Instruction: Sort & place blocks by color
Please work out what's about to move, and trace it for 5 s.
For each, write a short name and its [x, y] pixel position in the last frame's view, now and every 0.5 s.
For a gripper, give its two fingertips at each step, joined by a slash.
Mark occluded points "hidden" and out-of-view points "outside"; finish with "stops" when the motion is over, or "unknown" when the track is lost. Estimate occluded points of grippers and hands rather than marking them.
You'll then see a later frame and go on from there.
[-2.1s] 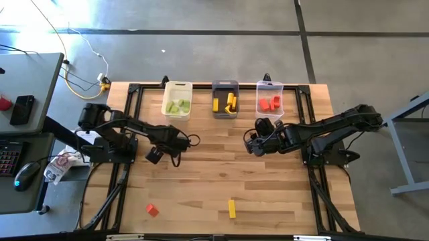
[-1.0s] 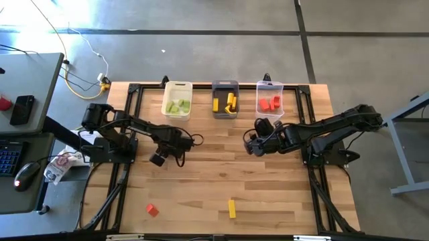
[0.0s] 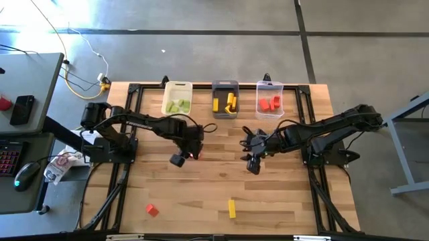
flat red block: [195, 155] [208, 157] [212, 163] [219, 164] [222, 164] [224, 162] [224, 163] [225, 163] [221, 155] [223, 150] [228, 139]
robot's left gripper: [194, 153]/[192, 156] [209, 156]/[206, 160] [212, 164]/[209, 167] [220, 166]/[217, 169] [225, 166]/[221, 170] [229, 164]/[225, 168] [230, 162]/[226, 166] [231, 161]/[227, 165] [236, 151]/[230, 160] [233, 142]/[229, 152] [222, 126]/[219, 136]
robot's right gripper: [241, 158]/[243, 151] [235, 158]/[235, 150] [228, 162]/[225, 151] [226, 165]/[222, 154] [225, 167]/[221, 156] [225, 168]/[221, 157] [224, 164]/[223, 160] [224, 163]/[223, 161] [222, 157]/[221, 155] [222, 152]/[222, 150] [228, 142]/[228, 140]

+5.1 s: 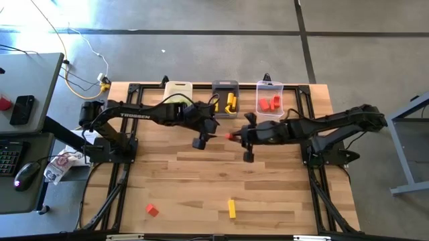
flat red block: [229, 137] hidden hidden [265, 109] [266, 110] hidden hidden hidden [269, 116] stops
robot's left gripper: [219, 125]/[217, 135] [209, 127]/[206, 136] [198, 135]/[196, 143] [185, 135]/[184, 144] [174, 132]/[175, 142] [169, 129]/[171, 138] [170, 127]/[171, 137] [172, 126]/[175, 135] [171, 131]/[174, 140] stops
robot's right gripper: [229, 139]/[229, 137] [242, 118]/[243, 117] [259, 102]/[261, 102] [266, 99]/[268, 98] [266, 105]/[268, 104] [265, 106]/[270, 104] [252, 121]/[258, 119] [247, 149]/[254, 147] [242, 165]/[248, 163] [225, 176]/[229, 173] [221, 182]/[226, 179]

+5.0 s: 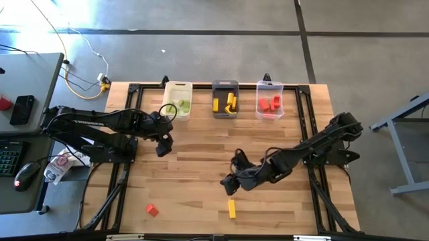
robot's right gripper: [221, 182]/[226, 179] [225, 197]/[231, 194] [228, 201]/[235, 199] [229, 201]/[235, 199] [228, 206]/[235, 204] [229, 204]/[236, 203] [227, 206]/[234, 205] [232, 197]/[239, 195] [235, 186]/[241, 183] [235, 183]/[242, 180] [237, 186]/[244, 184]

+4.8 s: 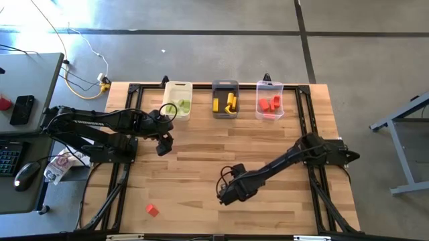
long yellow block: hidden hidden hidden hidden hidden hidden [199, 136] [193, 134] [192, 132] stops
robot's left gripper: [170, 130]/[173, 139] [170, 130]/[173, 139] [170, 130]/[173, 139] [176, 129]/[179, 137] [184, 127]/[187, 135] [187, 128]/[190, 134] [189, 128]/[193, 134] [190, 128]/[193, 135] [191, 130]/[192, 133] [191, 131]/[192, 132] [187, 129]/[188, 131]
robot's right gripper: [237, 185]/[244, 183] [238, 188]/[245, 186] [240, 188]/[243, 187] [231, 180]/[234, 178] [220, 159]/[221, 157] [209, 145]/[211, 142] [202, 138]/[203, 135] [195, 137]/[196, 134] [195, 135]/[196, 132] [194, 135]/[196, 131] [193, 139]/[197, 130]

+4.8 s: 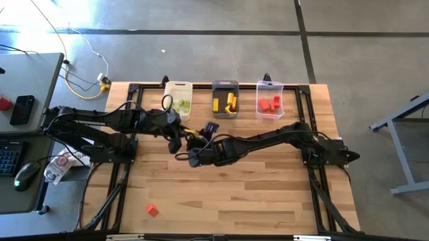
long yellow block: [191, 132] [190, 128] [190, 123] [194, 114] [205, 104] [214, 98] [218, 97] [220, 103] [221, 107] stops
robot's left gripper: [190, 131]/[191, 132] [186, 128]/[187, 130] [188, 122]/[189, 124] [192, 113]/[192, 114] [204, 105]/[205, 106] [212, 97]/[212, 99] [218, 96]/[218, 97] [217, 96]/[218, 98] [213, 96]/[215, 102] [195, 109]/[197, 115] [182, 133]/[183, 140]
robot's right gripper: [193, 139]/[196, 131] [193, 141]/[198, 132] [203, 141]/[208, 132] [216, 136]/[221, 127] [218, 131]/[226, 123] [219, 132]/[226, 124] [219, 134]/[226, 126] [219, 135]/[226, 127] stops

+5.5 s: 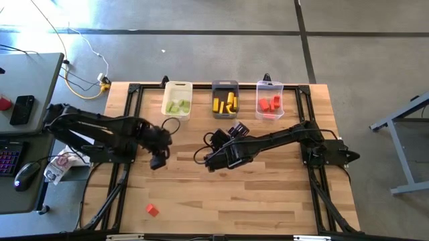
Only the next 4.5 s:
red cube: [152, 210] [152, 210] [152, 210] [152, 210] [152, 210] [152, 210] [152, 210] [154, 211] [156, 210] [162, 204]
robot's left gripper: [166, 151]/[167, 157] [156, 166]/[155, 174] [152, 182]/[148, 190] [152, 195]/[147, 203] [153, 202]/[148, 210] [153, 204]/[148, 212] [153, 205]/[148, 213] [155, 206]/[150, 213] [154, 208]/[152, 211] [161, 201]/[158, 205]
robot's right gripper: [219, 139]/[227, 131] [218, 139]/[226, 131] [217, 140]/[225, 132] [216, 140]/[224, 132] [215, 140]/[222, 132] [214, 140]/[221, 133] [214, 142]/[221, 134] [213, 142]/[221, 135] [213, 142]/[221, 135] [213, 153]/[219, 144]

